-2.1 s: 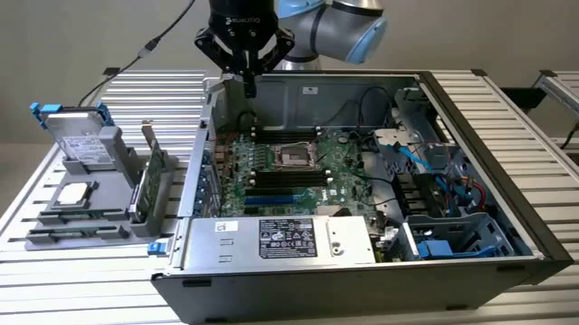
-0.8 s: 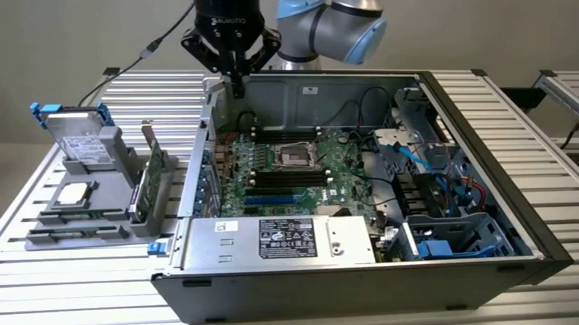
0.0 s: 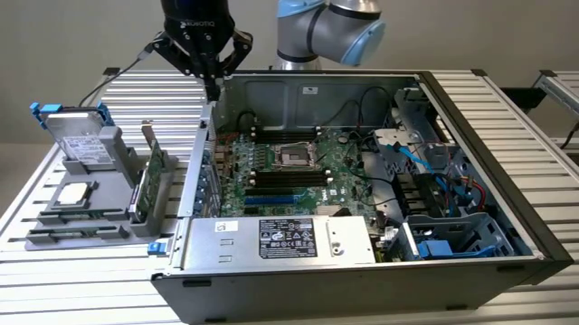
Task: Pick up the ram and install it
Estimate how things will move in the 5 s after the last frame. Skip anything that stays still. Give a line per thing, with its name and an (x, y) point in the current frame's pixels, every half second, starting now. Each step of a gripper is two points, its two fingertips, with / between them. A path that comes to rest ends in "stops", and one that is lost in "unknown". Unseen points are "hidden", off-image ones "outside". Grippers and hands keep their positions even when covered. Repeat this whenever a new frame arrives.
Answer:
gripper: (214, 96)/(214, 96) (198, 99)/(198, 99) (181, 103)/(181, 103) (166, 107)/(166, 107) (151, 109)/(151, 109) (135, 110)/(135, 110) (119, 112)/(118, 112) (102, 114)/(102, 114) (85, 116)/(85, 116) (67, 119)/(67, 118) (49, 121)/(49, 121)

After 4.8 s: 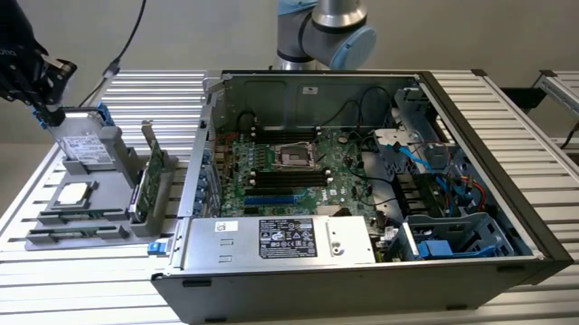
gripper: (56, 120)/(56, 120) (46, 122)/(45, 122) (46, 122)/(45, 122) (46, 122)/(45, 122) (46, 122)/(45, 122) (46, 123)/(46, 123) (46, 124)/(46, 124) (46, 126)/(46, 126) stops

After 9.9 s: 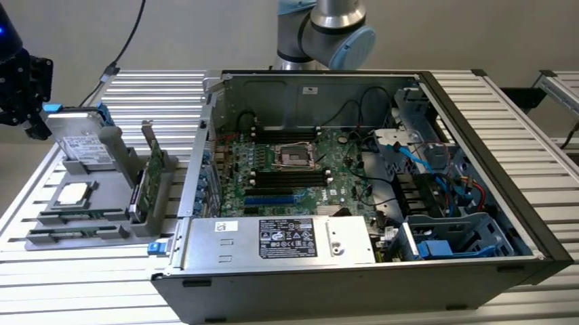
gripper: (40, 135)/(40, 135) (40, 135)/(40, 136) (40, 136)/(40, 136) (40, 136)/(40, 136) (40, 137)/(40, 137) (40, 137)/(40, 137) (40, 137)/(40, 137) (37, 142)/(37, 142) (33, 147)/(33, 147) (33, 146)/(33, 148) (36, 140)/(29, 154)

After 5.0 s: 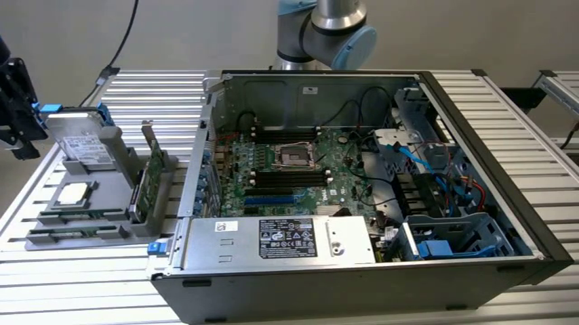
gripper: (36, 140)/(29, 154) (38, 143)/(30, 159) (39, 151)/(32, 168) (41, 159)/(34, 176) (43, 166)/(36, 184) (45, 173)/(38, 191) (48, 179)/(41, 197) (52, 183)/(45, 201) (56, 186)/(48, 204) (59, 190)/(50, 208) (59, 193)/(50, 211)

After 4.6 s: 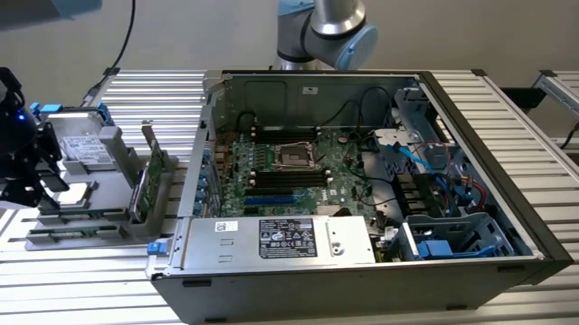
gripper: (59, 191)/(51, 209) (59, 194)/(50, 212) (61, 198)/(52, 215) (63, 201)/(54, 219) (65, 204)/(56, 222) (67, 208)/(58, 225) (68, 212)/(60, 229) (70, 217)/(61, 235) (72, 221)/(63, 238) (73, 222)/(65, 240) (78, 222)/(70, 240)

